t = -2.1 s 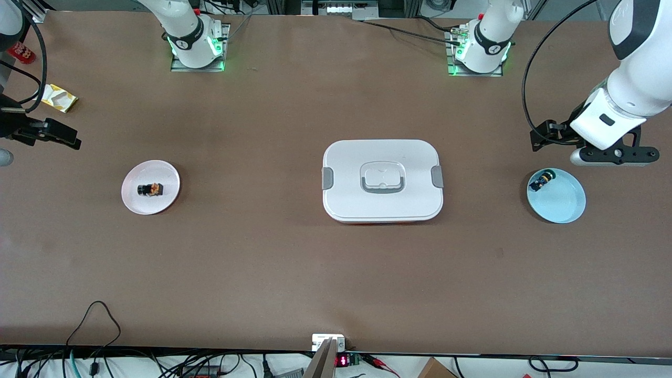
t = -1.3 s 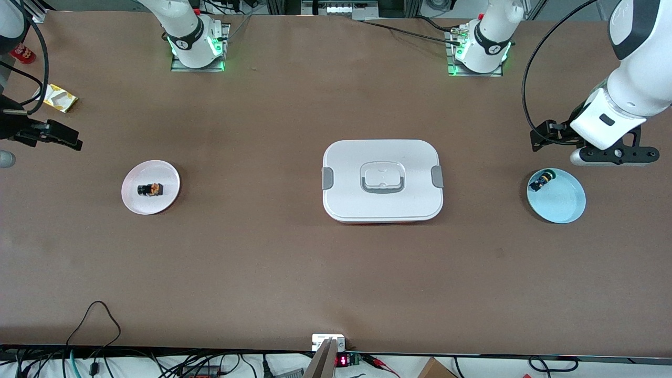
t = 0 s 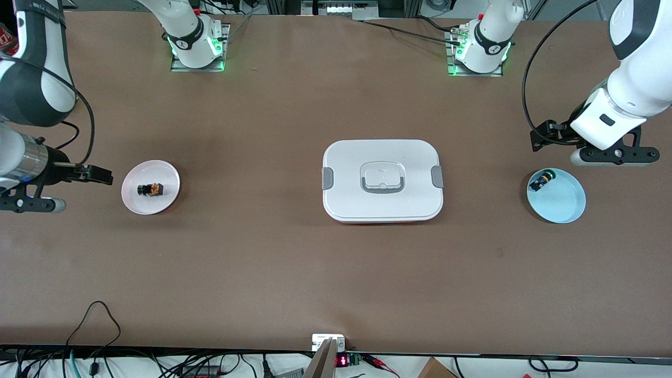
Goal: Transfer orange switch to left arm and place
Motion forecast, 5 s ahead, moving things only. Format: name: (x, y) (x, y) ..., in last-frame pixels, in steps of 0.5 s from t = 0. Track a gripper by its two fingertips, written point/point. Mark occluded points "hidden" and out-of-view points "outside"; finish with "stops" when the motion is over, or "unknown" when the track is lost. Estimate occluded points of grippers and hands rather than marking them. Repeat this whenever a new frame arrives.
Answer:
robot's right gripper: (72, 178)/(109, 181) (92, 187)/(127, 189) (111, 199)/(143, 200) (123, 196)/(153, 195) (125, 190)/(154, 188) (123, 191)/(153, 187) (124, 191)/(153, 187) (129, 189)/(157, 188) (133, 189)/(161, 187) (136, 188)/(163, 187) (140, 189)/(161, 188)

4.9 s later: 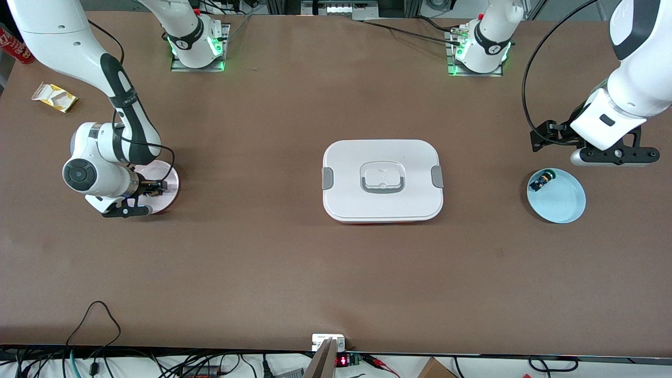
orange and black switch: (150, 190) (147, 190) (129, 184) (124, 173) (157, 159) (204, 148) (237, 143) (264, 140) (295, 136) (328, 132) (350, 129)
robot's left gripper: (534, 148)/(575, 148) (534, 148)/(575, 148) (534, 148)/(575, 148) (534, 148)/(575, 148) (534, 148)/(575, 148) (534, 148)/(575, 148) (534, 148)/(575, 148) (530, 147)/(571, 148) (508, 136)/(547, 139) (453, 101)/(479, 112) (402, 80)/(423, 98)
robot's right gripper: (140, 189)/(161, 188) (137, 191)/(159, 191) (117, 186)/(141, 183) (106, 182)/(132, 173) (148, 168)/(170, 150) (199, 165)/(210, 137) (239, 159)/(242, 129) (271, 154)/(271, 124) (306, 149)/(304, 118) (338, 146)/(338, 113) (357, 144)/(358, 112)

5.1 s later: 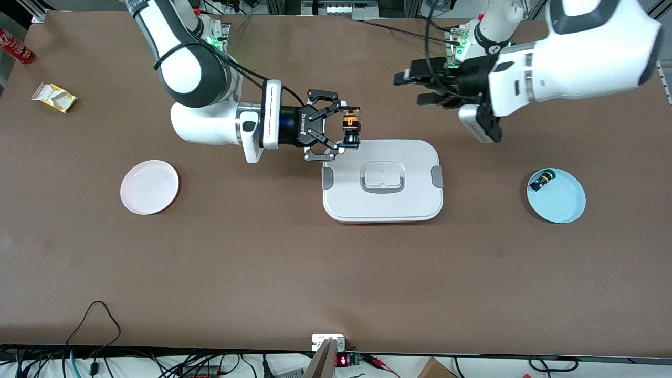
orange and black switch: (352, 129) (355, 129) (356, 129) (356, 129) (356, 129) (356, 129) (358, 128) (363, 131) (375, 139) (421, 154) (495, 176)
robot's left gripper: (395, 81)/(416, 99) (353, 98)/(373, 115) (358, 116)/(376, 128) (356, 119)/(371, 130) (344, 116)/(356, 125) (344, 116)/(352, 123) (346, 118)/(354, 124) (347, 118)/(355, 125) (362, 127)/(372, 134) (411, 138)/(422, 148) (494, 164)/(502, 177)
robot's right gripper: (359, 144)/(360, 111) (364, 142)/(365, 109) (362, 144)/(364, 112) (363, 144)/(366, 112) (363, 144)/(366, 112) (364, 145)/(366, 112) (360, 149)/(363, 107) (355, 152)/(359, 109) (331, 165)/(338, 121) (285, 173)/(288, 131) (235, 174)/(235, 133)

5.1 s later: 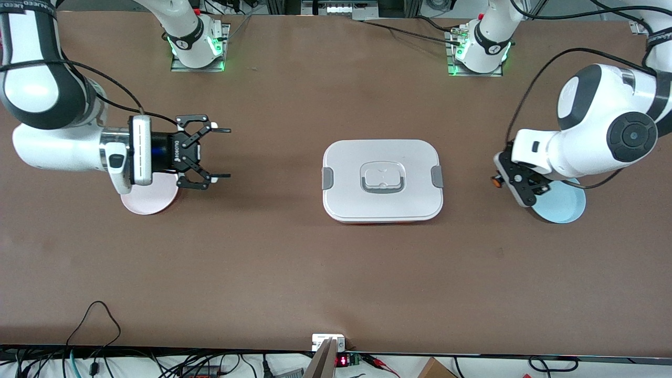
orange and black switch: (503, 178) (545, 198) (556, 204) stops
robot's left gripper: (502, 165)/(510, 178) (548, 174)/(552, 188) (561, 187)/(563, 199) (561, 194)/(564, 206) (560, 198)/(562, 209) (561, 195)/(566, 215) (567, 194)/(576, 222) (564, 178)/(577, 206) (548, 159)/(574, 184) (538, 170)/(574, 182) (548, 162)/(588, 165)
robot's right gripper: (231, 173)/(231, 133) (194, 171)/(198, 137) (178, 155)/(192, 136) (155, 140)/(181, 132) (99, 144)/(137, 136) (63, 148)/(102, 147) (54, 150)/(93, 152) (49, 152)/(88, 154) (53, 147)/(91, 148) (48, 137)/(88, 139) (42, 137)/(83, 139)

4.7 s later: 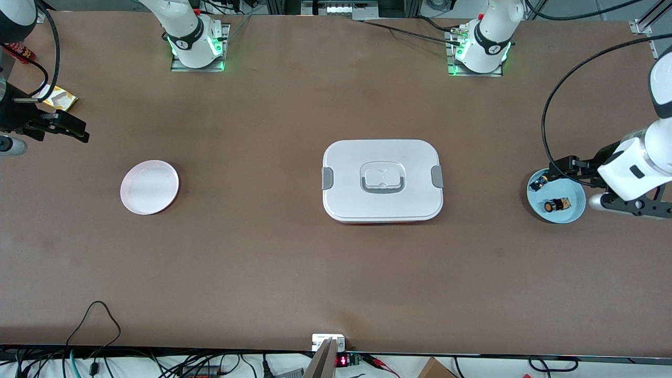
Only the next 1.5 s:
robot's left gripper: (549, 177)/(588, 183) (540, 147)/(580, 151) stops

